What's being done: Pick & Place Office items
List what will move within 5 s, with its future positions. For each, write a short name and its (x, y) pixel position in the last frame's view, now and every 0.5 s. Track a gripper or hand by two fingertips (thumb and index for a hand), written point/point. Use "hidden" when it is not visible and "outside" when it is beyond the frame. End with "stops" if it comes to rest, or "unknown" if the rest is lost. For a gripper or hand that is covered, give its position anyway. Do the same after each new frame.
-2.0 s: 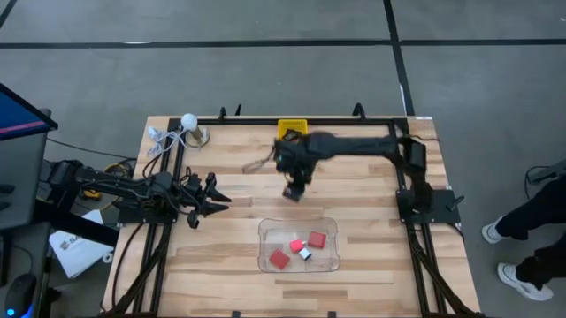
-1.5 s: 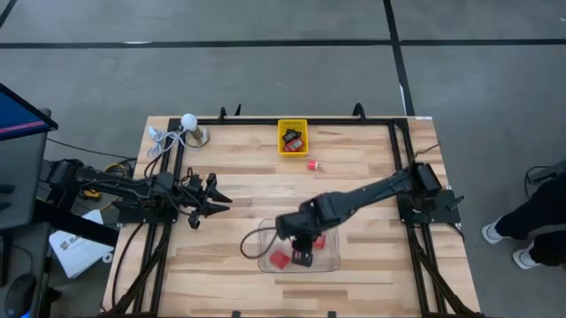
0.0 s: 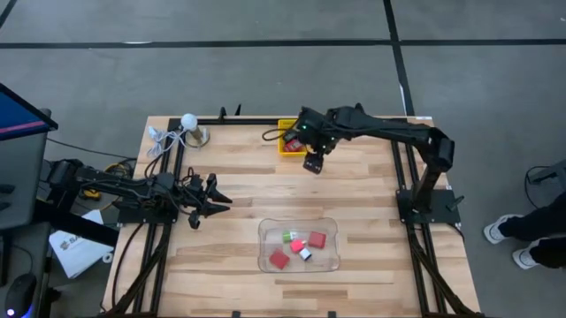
red and white charger plug: hidden (313, 165) (313, 165) hidden hidden (312, 162) (313, 170) (317, 197) hidden hidden (305, 235)
hand (bare, passer-by) on the right: outside outside outside (432, 73)/(439, 77) (342, 78)/(350, 83) (233, 31)/(240, 38) (162, 51)/(171, 56) (56, 61)/(67, 66) outside outside outside
robot's right gripper: (308, 162)/(313, 150) (313, 163)/(316, 152) (312, 162)/(316, 151) (310, 166)/(313, 155) (310, 170)/(314, 159) (312, 170)/(315, 160) (315, 171)/(317, 166) (317, 201)/(318, 194) (311, 250)/(310, 242) (302, 249)/(300, 242) (311, 235)/(308, 221)

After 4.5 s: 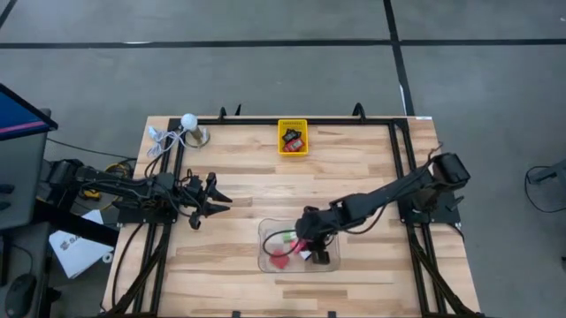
robot's left gripper: (233, 201)/(231, 208) (233, 201)/(231, 208) (233, 199)/(232, 206) (224, 199)/(222, 205) (226, 192)/(225, 199) (229, 195)/(228, 202) stops
robot's right gripper: (302, 249)/(300, 242) (311, 235)/(308, 221) (328, 244)/(322, 228) (341, 250)/(335, 232) (346, 244)/(342, 228) (351, 233)/(346, 217) (361, 226)/(354, 209) (358, 210)/(355, 193) (356, 202)/(355, 185) (362, 193)/(362, 175) (363, 193)/(362, 174)

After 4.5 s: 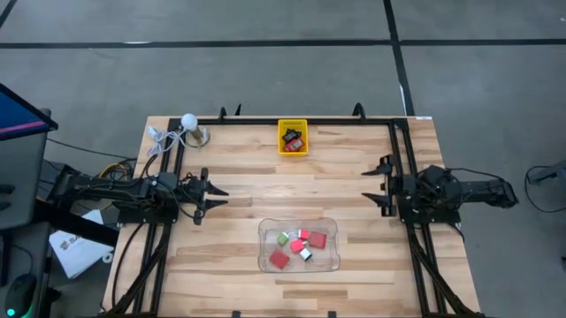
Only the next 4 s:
robot's right gripper: (362, 193)/(362, 175) (363, 193)/(362, 174) (359, 196)/(358, 178) (355, 200)/(353, 184) stops

